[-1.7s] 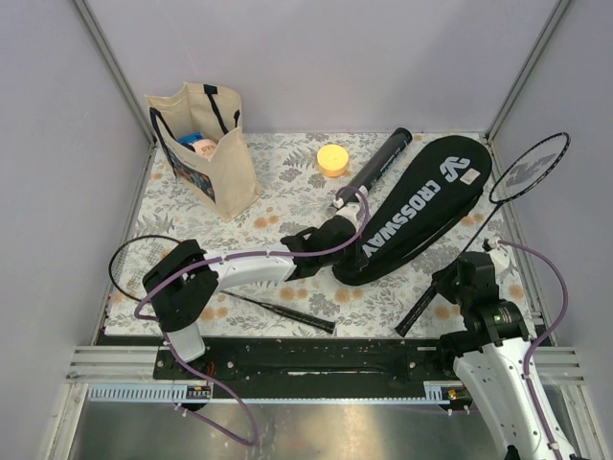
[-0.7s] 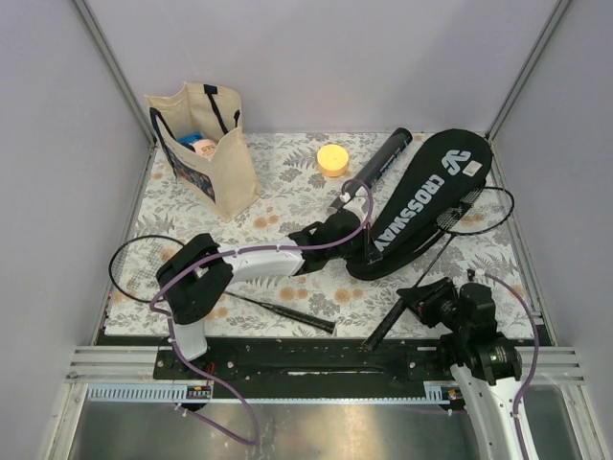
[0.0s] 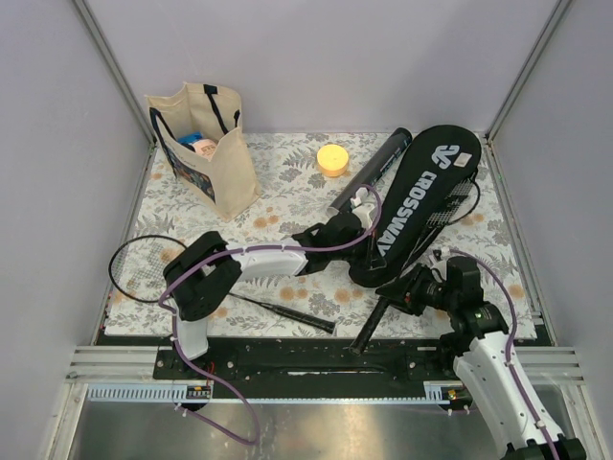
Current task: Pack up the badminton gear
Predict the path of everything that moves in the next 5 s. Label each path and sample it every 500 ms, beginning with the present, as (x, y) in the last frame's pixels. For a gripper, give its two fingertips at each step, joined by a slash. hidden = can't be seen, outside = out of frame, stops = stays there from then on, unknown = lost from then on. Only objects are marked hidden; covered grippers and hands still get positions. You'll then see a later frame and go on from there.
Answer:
black badminton racket: (423, 249) (420, 244) (416, 238) (414, 233) (415, 225) (417, 217) (419, 210) (419, 206) (420, 209) (421, 211) (422, 216)
robot's left gripper: (384, 263)/(384, 263) (378, 257)/(378, 257) (374, 259)/(374, 259) (374, 263)/(374, 263) (373, 267)/(373, 267) (372, 265)/(372, 265) (370, 272)/(370, 272) (372, 274)/(372, 274) (367, 270)/(367, 270) (365, 271)/(365, 271) (363, 275)/(363, 275)
robot's right gripper: (377, 292)/(379, 296) (373, 300)/(375, 304) (374, 282)/(377, 286) (373, 288)/(376, 292) (380, 275)/(383, 279) (385, 263)/(388, 267) (390, 251)/(393, 255) (390, 243)/(393, 248) (390, 244)/(392, 249) (387, 246)/(389, 250) (388, 262)/(393, 269)

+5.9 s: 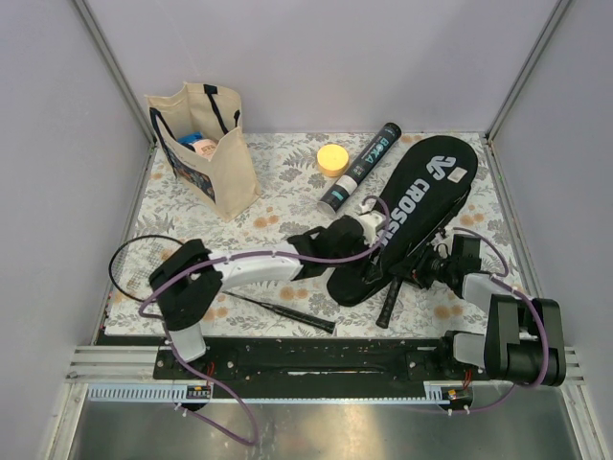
black Crossway racket cover: (413, 216) (413, 215) (413, 215) (415, 215) (417, 212) (413, 213) (405, 215) (397, 217) stops
robot's left gripper: (368, 266)/(380, 274) (362, 273)/(373, 283) (364, 275)/(364, 275) (376, 278)/(376, 278) (377, 269)/(378, 269) (373, 267)/(373, 267) (370, 266)/(370, 266) (355, 288)/(362, 287) (321, 262)/(340, 258) (229, 277)/(246, 261) (192, 289)/(203, 266)
robot's right gripper: (390, 269)/(393, 274) (390, 268)/(393, 272) (390, 267)/(393, 271) (388, 256)/(390, 260) (381, 244)/(382, 249) (380, 235)/(380, 241) (376, 232)/(375, 238) (391, 222)/(398, 235) (406, 235)/(416, 247) (386, 236)/(397, 243) (302, 274)/(315, 271)

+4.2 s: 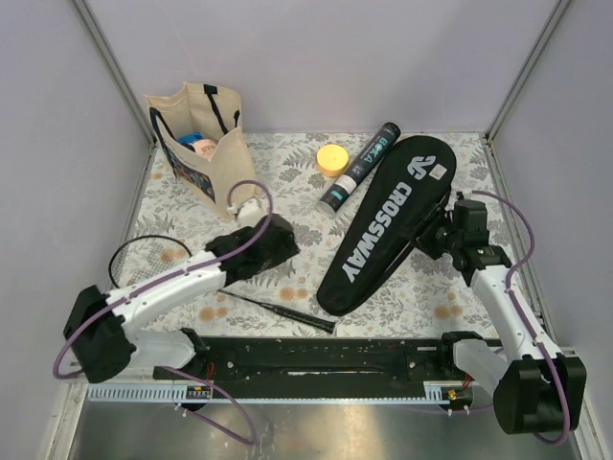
black badminton racket: (213, 288) (213, 288) (213, 288) (213, 288) (218, 281) (216, 285) (213, 284) (214, 278) (217, 243) (219, 178) (315, 157)
robot's left gripper: (276, 256)/(295, 245) (212, 286)/(227, 266) (188, 293)/(198, 269) (187, 295)/(196, 270) (198, 304)/(207, 278) (213, 291)/(217, 278) (218, 286)/(218, 285) (221, 273)/(222, 272) (220, 270)/(232, 248) (208, 234)/(222, 215) (228, 238)/(244, 224)
robot's right gripper: (401, 232)/(412, 241) (357, 248)/(369, 251) (278, 299)/(290, 291) (277, 313)/(286, 305) (279, 314)/(285, 308) (274, 314)/(280, 309) (264, 328)/(276, 317) (257, 322)/(263, 321) (261, 301)/(264, 302) (267, 254)/(268, 253) (322, 215)/(325, 215)

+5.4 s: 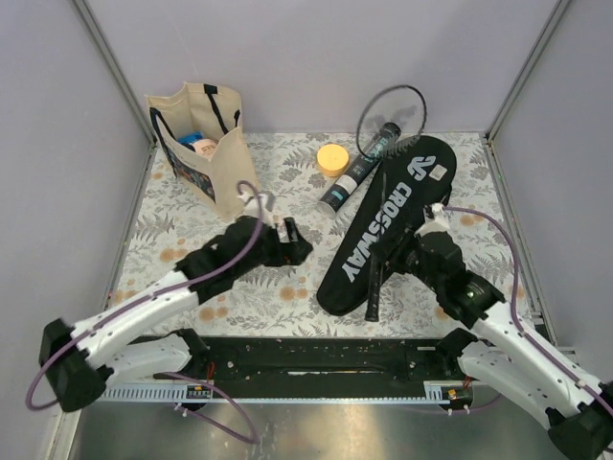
black badminton racket: (384, 195) (440, 242) (450, 254) (443, 257) (435, 260) (424, 263) (408, 267) (400, 258) (400, 243) (401, 232) (402, 228)
robot's left gripper: (283, 247)/(310, 247) (350, 266)/(374, 284) (358, 269)/(379, 287) (370, 274)/(370, 275) (377, 272)/(377, 272) (382, 270)/(382, 270) (387, 271)/(387, 271) (390, 271)/(390, 271) (386, 272)/(387, 272) (382, 275)/(382, 275) (384, 279)/(384, 279)
robot's right gripper: (372, 246)/(377, 248) (417, 283)/(422, 287) (423, 293)/(428, 297) (418, 296)/(422, 300) (408, 300)/(412, 304) (398, 303)/(401, 307) (381, 308)/(384, 312) (376, 310)/(381, 312) (378, 297)/(384, 299) (381, 279)/(385, 282) (382, 264)/(386, 267)

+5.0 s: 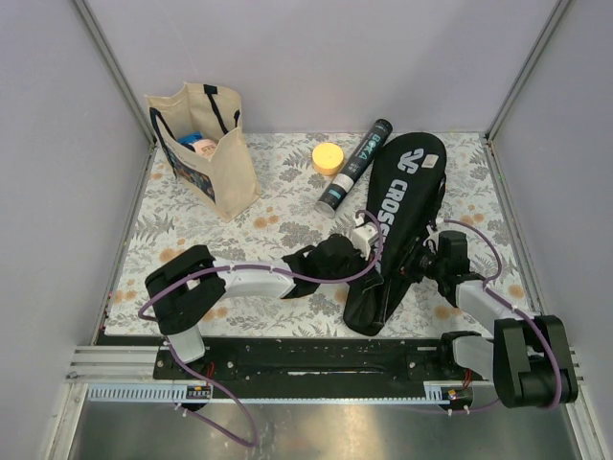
robot's left gripper: (383, 280)/(383, 280) (381, 279)/(381, 279) (380, 276)/(380, 276) (381, 275)/(382, 275) (383, 282)/(387, 284) (374, 293)/(380, 296) (358, 298)/(366, 301) (348, 297)/(359, 301) (343, 303)/(362, 319) (347, 310)/(363, 336) (350, 313)/(362, 336)
robot's right gripper: (382, 263)/(385, 266) (379, 258)/(383, 262) (377, 257)/(380, 260) (377, 256)/(380, 261) (379, 244)/(386, 255) (408, 251)/(422, 269) (411, 238)/(429, 255) (397, 244)/(414, 258) (400, 252)/(400, 252) (399, 246)/(399, 246) (397, 246)/(397, 246)

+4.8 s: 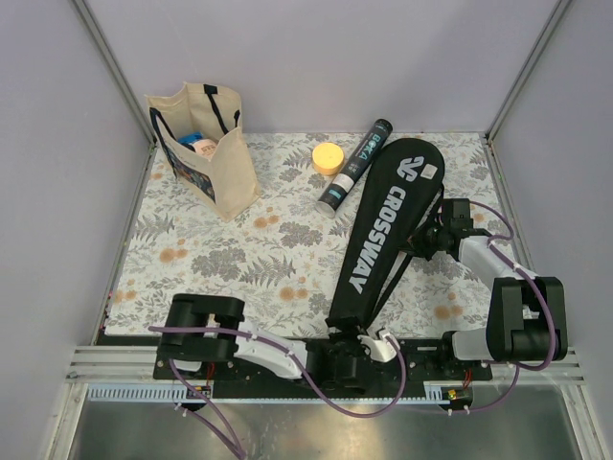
black Crossway racket cover: (389, 226) (388, 226) (388, 225) (380, 220) (378, 220) (379, 220) (380, 222) (384, 228) (405, 229) stops
robot's left gripper: (347, 311)/(362, 337) (357, 324)/(357, 325) (353, 314)/(353, 315) (323, 294)/(323, 294) (323, 295)/(323, 295) (324, 297)/(324, 297) (325, 299)/(325, 299) (317, 293)/(330, 301) (323, 292)/(338, 316) (342, 312)/(356, 342) (336, 311)/(351, 339)
robot's right gripper: (397, 246)/(397, 246) (396, 243)/(398, 245) (399, 224)/(410, 237) (411, 208)/(427, 224) (398, 223)/(412, 245) (393, 213)/(399, 231) (395, 208)/(398, 226) (394, 219)/(394, 219) (410, 218)/(410, 218) (414, 225)/(414, 225) (414, 225)/(414, 225)

